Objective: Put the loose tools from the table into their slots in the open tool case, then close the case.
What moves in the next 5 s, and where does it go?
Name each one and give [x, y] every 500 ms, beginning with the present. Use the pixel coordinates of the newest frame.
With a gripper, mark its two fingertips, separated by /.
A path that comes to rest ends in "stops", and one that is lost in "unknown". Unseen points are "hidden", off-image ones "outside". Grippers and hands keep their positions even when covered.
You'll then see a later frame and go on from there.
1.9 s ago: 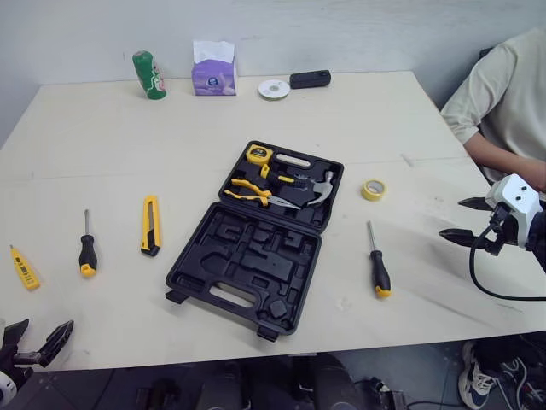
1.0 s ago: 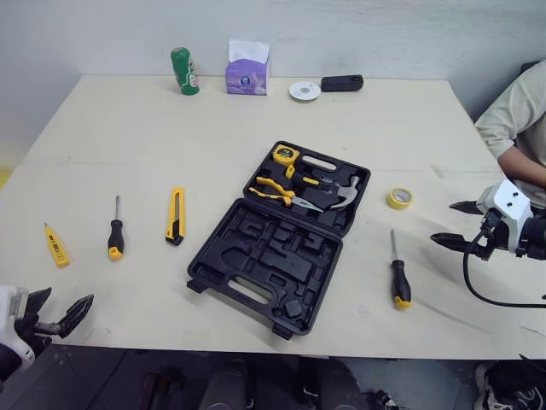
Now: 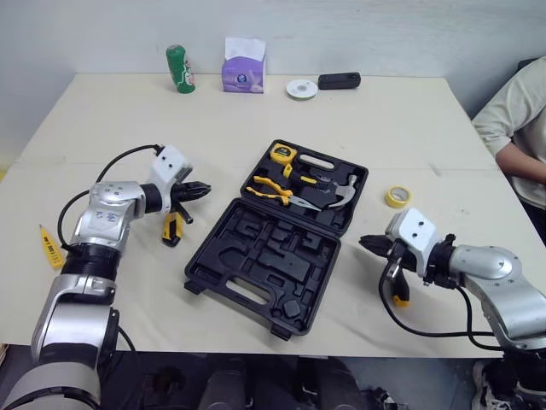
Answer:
black tool case: [278, 237] [278, 237] [270, 237] [269, 251] [269, 256] [273, 258] [278, 258] [274, 258] [276, 258] stops
black and yellow screwdriver: hidden hidden hidden hidden [96, 241] [101, 239] [108, 235] [103, 239] [107, 236] [111, 233] [117, 227]
black and yellow screwdriver: [398, 273] [397, 272] [392, 269] [386, 266] [384, 266] [388, 267] [393, 270] [389, 268] [392, 269] [396, 272] [396, 272]
yellow voltage tester: [51, 248] [51, 248] [44, 253] [36, 260] [35, 260] [39, 257] [47, 251] [41, 256] [45, 252] [50, 248] [52, 247]
yellow utility knife: [173, 217] [173, 217] [166, 219] [160, 222] [158, 222] [162, 220] [168, 217] [164, 219] [167, 218] [171, 216] [172, 216]
left gripper: [209, 184]/[212, 189] [235, 190]/[237, 195] [230, 196]/[232, 201] [218, 221]/[218, 226] [213, 233]/[214, 239] [153, 255]/[166, 263] [46, 290]/[76, 296] [13, 300]/[30, 298] [71, 258]/[112, 252] [96, 242]/[131, 237] [104, 233]/[130, 232]
right gripper: [361, 237]/[358, 242] [341, 243]/[340, 247] [333, 236]/[332, 241] [329, 235]/[329, 240] [326, 234]/[326, 239] [368, 226]/[362, 241] [456, 218]/[433, 249] [484, 217]/[460, 247] [363, 191]/[354, 231] [288, 190]/[288, 243] [288, 190]/[287, 243]

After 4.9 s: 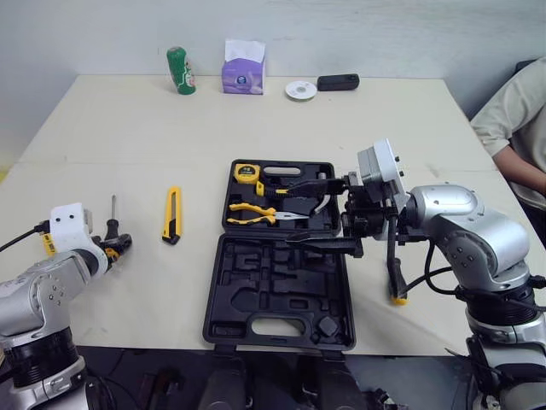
black and yellow screwdriver: [113, 232] [134, 206] [194, 206] [263, 236] [261, 246] [259, 247] [257, 248] [257, 249] stops
left gripper: [98, 238]/[127, 236] [126, 213]/[143, 217] [187, 209]/[194, 221] [251, 231]/[253, 247] [250, 237]/[248, 253] [254, 226]/[253, 256] [262, 233]/[262, 251] [266, 245]/[267, 249] [221, 256]/[224, 259] [111, 277]/[120, 280] [0, 299]/[15, 301]
right gripper: [286, 190]/[285, 242] [299, 193]/[295, 246] [323, 211]/[315, 261] [350, 239]/[337, 283] [354, 246]/[338, 287] [355, 245]/[339, 287] [353, 245]/[338, 287] [350, 244]/[336, 287] [376, 242]/[360, 282] [445, 239]/[422, 271] [514, 237]/[484, 259]

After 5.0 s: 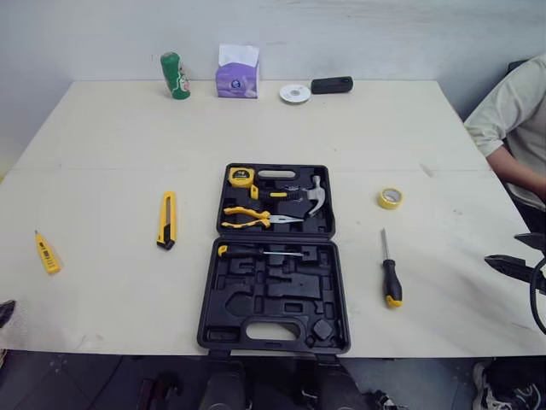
black and yellow screwdriver: [391, 274] [386, 272] [385, 272] [385, 274] [385, 263] [337, 255] [288, 261] [287, 266] stops
yellow voltage tester: [47, 254] [42, 256] [40, 256] [43, 254] [42, 255] [39, 255] [35, 255] [33, 258] stops
left gripper: [0, 299]/[15, 301] [154, 220]/[177, 244] [273, 236]/[270, 289] [297, 236]/[287, 286] [299, 235]/[290, 285] [243, 244]/[243, 289] [206, 252]/[212, 293] [219, 242]/[224, 284] [234, 239]/[234, 282] [213, 236]/[221, 274] [192, 233]/[208, 266]
right gripper: [514, 237]/[484, 259] [445, 242]/[409, 263] [413, 272]/[372, 278] [403, 277]/[375, 280] [397, 265]/[375, 270] [337, 254]/[328, 267] [292, 256]/[293, 272] [289, 259]/[292, 274] [285, 241]/[285, 284] [306, 233]/[303, 267] [327, 225]/[321, 249]

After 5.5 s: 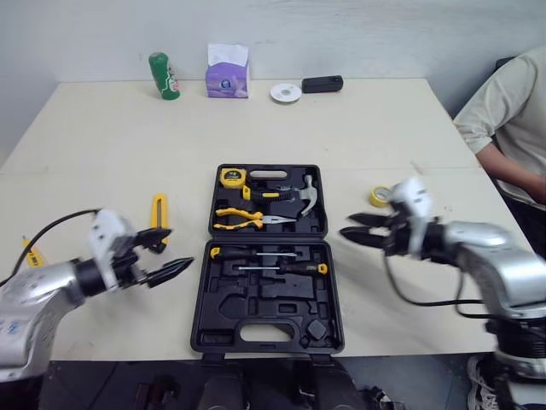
yellow voltage tester: [36, 260] [39, 257] [34, 260] [33, 256] [59, 239] [84, 223] [117, 215] [177, 241] [237, 267] [248, 273] [248, 273]
left gripper: [171, 231]/[195, 258] [0, 300]/[20, 302] [0, 266]/[32, 261] [13, 261]/[46, 259] [44, 242]/[69, 243] [76, 224]/[92, 228] [113, 214]/[122, 221] [171, 236]/[176, 248] [228, 258]/[231, 275] [250, 256]/[241, 292] [257, 265]/[254, 281]
right gripper: [348, 217]/[339, 231] [484, 210]/[452, 231] [386, 191]/[370, 225] [296, 184]/[304, 240] [297, 187]/[303, 241] [298, 189]/[302, 241] [302, 195]/[303, 246] [317, 219]/[314, 267] [332, 243]/[324, 289] [335, 248]/[326, 294] [335, 249]/[325, 296]

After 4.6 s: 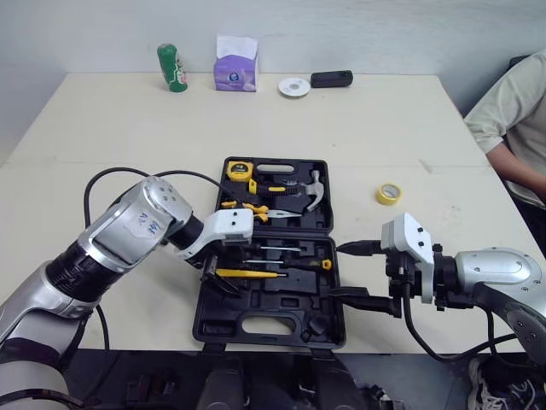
left gripper: [253, 255]/[241, 296] [258, 268]/[257, 278] [253, 268]/[251, 276] [249, 268]/[247, 274] [250, 266]/[247, 272] [223, 247]/[232, 259] [146, 245]/[181, 255] [99, 271]/[143, 263] [124, 237]/[160, 235] [150, 217]/[177, 220] [158, 210]/[178, 213]
right gripper: [335, 249]/[326, 294] [334, 249]/[325, 296] [334, 254]/[328, 301] [334, 257]/[329, 303] [334, 255]/[328, 301] [326, 233]/[319, 279] [301, 197]/[296, 241] [287, 193]/[284, 234] [305, 198]/[298, 240] [328, 201]/[313, 242] [337, 201]/[320, 242]

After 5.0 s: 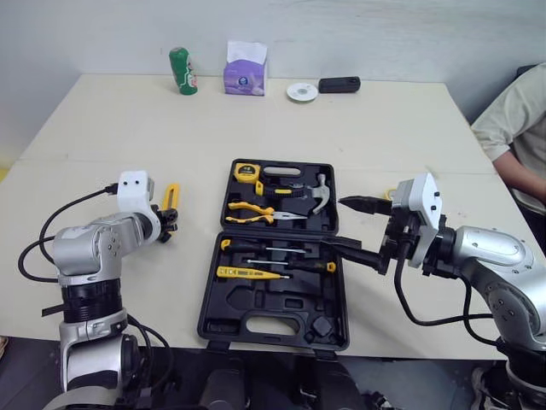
yellow utility knife: [169, 213] [212, 252] [249, 286] [267, 298] [272, 299] [270, 300] [269, 300] [268, 300] [269, 300] [266, 300] [264, 301]
left gripper: [158, 210]/[177, 213] [207, 244]/[215, 258] [248, 272]/[247, 295] [263, 280]/[260, 310] [267, 278]/[262, 310] [272, 287]/[268, 292] [270, 291]/[267, 297] [238, 280]/[243, 286] [116, 233]/[148, 242] [166, 199]/[191, 223] [259, 176]/[259, 223]
right gripper: [338, 201]/[320, 243] [342, 236]/[331, 281] [346, 265]/[339, 311] [347, 270]/[337, 316] [347, 265]/[337, 312] [344, 262]/[335, 309] [344, 262]/[336, 308] [378, 258]/[364, 297] [494, 244]/[460, 260] [469, 203]/[442, 229] [404, 183]/[394, 213]

